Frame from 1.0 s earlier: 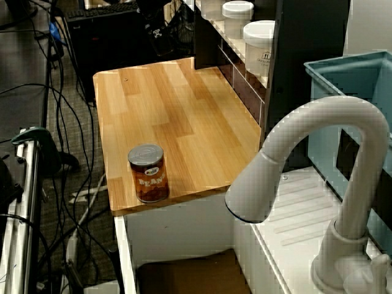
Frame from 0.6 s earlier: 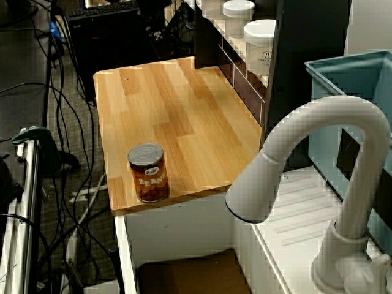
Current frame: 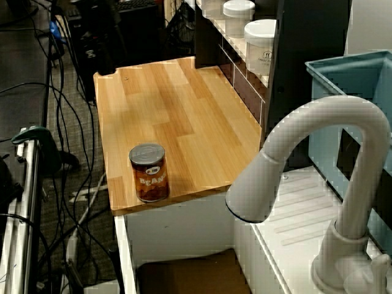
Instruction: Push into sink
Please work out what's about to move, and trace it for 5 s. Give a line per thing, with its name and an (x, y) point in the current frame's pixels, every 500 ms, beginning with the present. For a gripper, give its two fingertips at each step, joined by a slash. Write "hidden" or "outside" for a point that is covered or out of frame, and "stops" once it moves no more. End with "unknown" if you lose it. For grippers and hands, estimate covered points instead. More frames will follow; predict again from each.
orange can of beans: (149, 173) (149, 173) (149, 173) (149, 173) (151, 176) (154, 179) (170, 217) (227, 280) (238, 293) stops
black robot gripper: (107, 73)/(120, 59) (91, 108)/(114, 91) (89, 134)/(119, 117) (95, 151)/(128, 132) (108, 163)/(142, 144) (123, 174)/(158, 154) (141, 188)/(176, 168) (156, 195)/(190, 175) (161, 194)/(193, 171) stops

